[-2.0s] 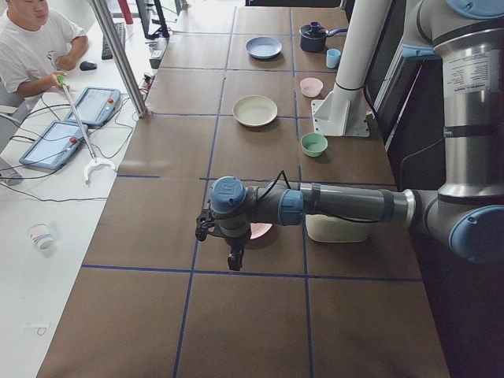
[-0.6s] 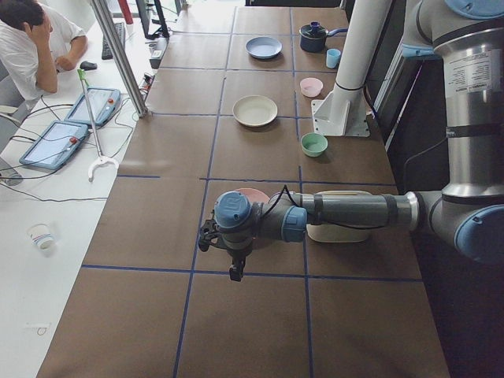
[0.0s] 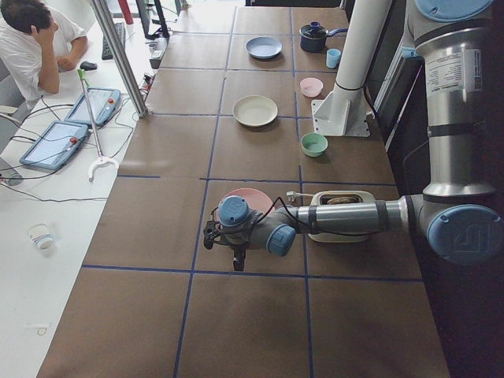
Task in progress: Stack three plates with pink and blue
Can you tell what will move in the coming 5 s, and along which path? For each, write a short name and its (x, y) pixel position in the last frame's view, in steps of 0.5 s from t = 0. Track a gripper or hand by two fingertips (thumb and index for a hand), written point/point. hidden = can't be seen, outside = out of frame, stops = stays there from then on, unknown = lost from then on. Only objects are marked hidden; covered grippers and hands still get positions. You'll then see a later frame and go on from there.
pink plate: (247, 213) (247, 213) (247, 213) (249, 187) (253, 152) (256, 116) (257, 104) (256, 106) stops
left gripper: (239, 271)/(239, 266) (238, 261)/(239, 256) (238, 251)/(239, 247) (241, 219)/(242, 215) (245, 178)/(246, 175) (250, 138)/(250, 135) (252, 124)/(252, 121) stops
right gripper: outside outside (254, 8)/(254, 6) (254, 8)/(254, 6) (254, 8)/(254, 6) (254, 8)/(254, 6) (254, 8)/(254, 6) (254, 14)/(254, 12) (256, 27)/(256, 25) (258, 37)/(258, 35) (260, 40)/(260, 38)

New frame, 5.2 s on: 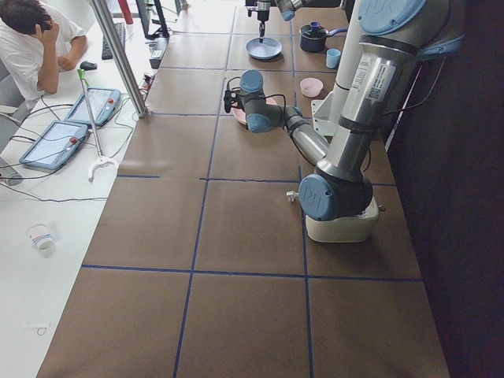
blue plate: (264, 47) (253, 54) (247, 71) (248, 88) (251, 95) (253, 102) (255, 107) stops
left gripper: (250, 127)/(250, 123) (251, 128)/(251, 125) (251, 130)/(251, 126) (251, 131)/(251, 127) (250, 132)/(250, 128) (249, 133)/(250, 129) (244, 144)/(245, 140) (230, 176)/(232, 172) (217, 208)/(220, 204) (215, 249)/(219, 246) (217, 276)/(221, 273)
right gripper: (261, 42)/(261, 39) (251, 47)/(251, 44) (248, 63)/(248, 60) (249, 77)/(249, 75) (252, 81)/(252, 78) (254, 84)/(254, 81) (254, 76)/(254, 73) (250, 46)/(250, 43) (246, 18)/(246, 16) outside outside

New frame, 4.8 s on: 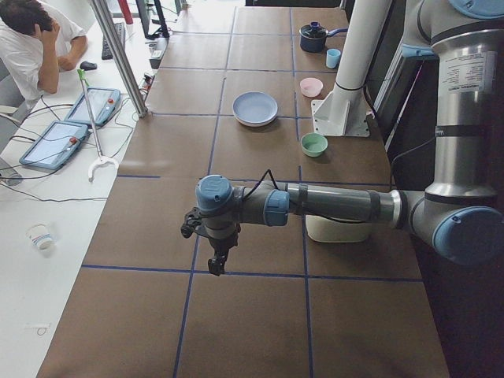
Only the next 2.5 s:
left gripper: (214, 275)/(219, 272) (220, 279)/(224, 275) (227, 283)/(229, 279) (232, 287)/(233, 282) (235, 291)/(237, 286) (238, 293)/(238, 288)
hand on the left: (54, 28)/(53, 20) (52, 27)/(52, 19) (50, 27)/(50, 18) (50, 25)/(49, 16) (51, 23)/(46, 14) (49, 27)/(41, 20)

